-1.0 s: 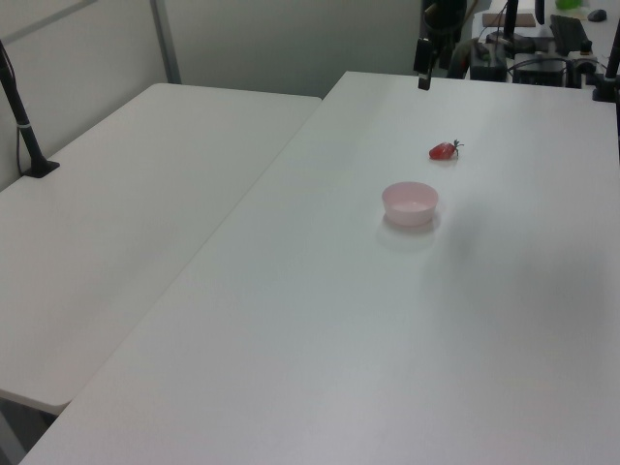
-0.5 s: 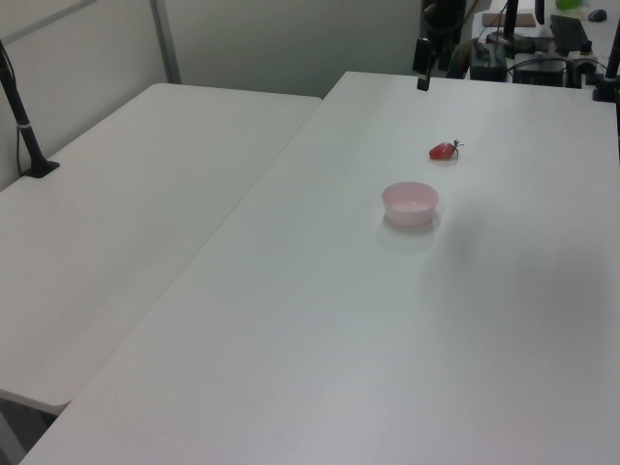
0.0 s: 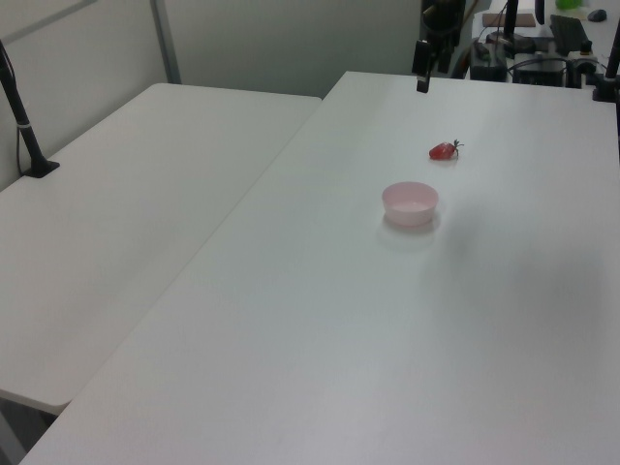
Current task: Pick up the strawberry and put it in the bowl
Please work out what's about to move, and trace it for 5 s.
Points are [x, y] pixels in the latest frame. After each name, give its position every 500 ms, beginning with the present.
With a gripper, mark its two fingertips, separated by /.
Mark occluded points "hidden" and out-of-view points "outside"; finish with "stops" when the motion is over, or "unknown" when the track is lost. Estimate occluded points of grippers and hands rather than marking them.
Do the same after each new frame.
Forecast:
red strawberry: [444, 151] [444, 151] [444, 151] [444, 151] [444, 151] [444, 151] [444, 151] [443, 150] [424, 130] [409, 146] [406, 192]
gripper: [443, 73]/[424, 92] [437, 82]/[422, 102] [420, 142]/[411, 160] [417, 146]/[409, 165] [431, 110]/[423, 133] [437, 129]/[435, 152] [442, 139]/[444, 158] [443, 149]/[445, 159] [423, 133]/[423, 142] [409, 151]/[410, 160] [404, 185]/[404, 200]

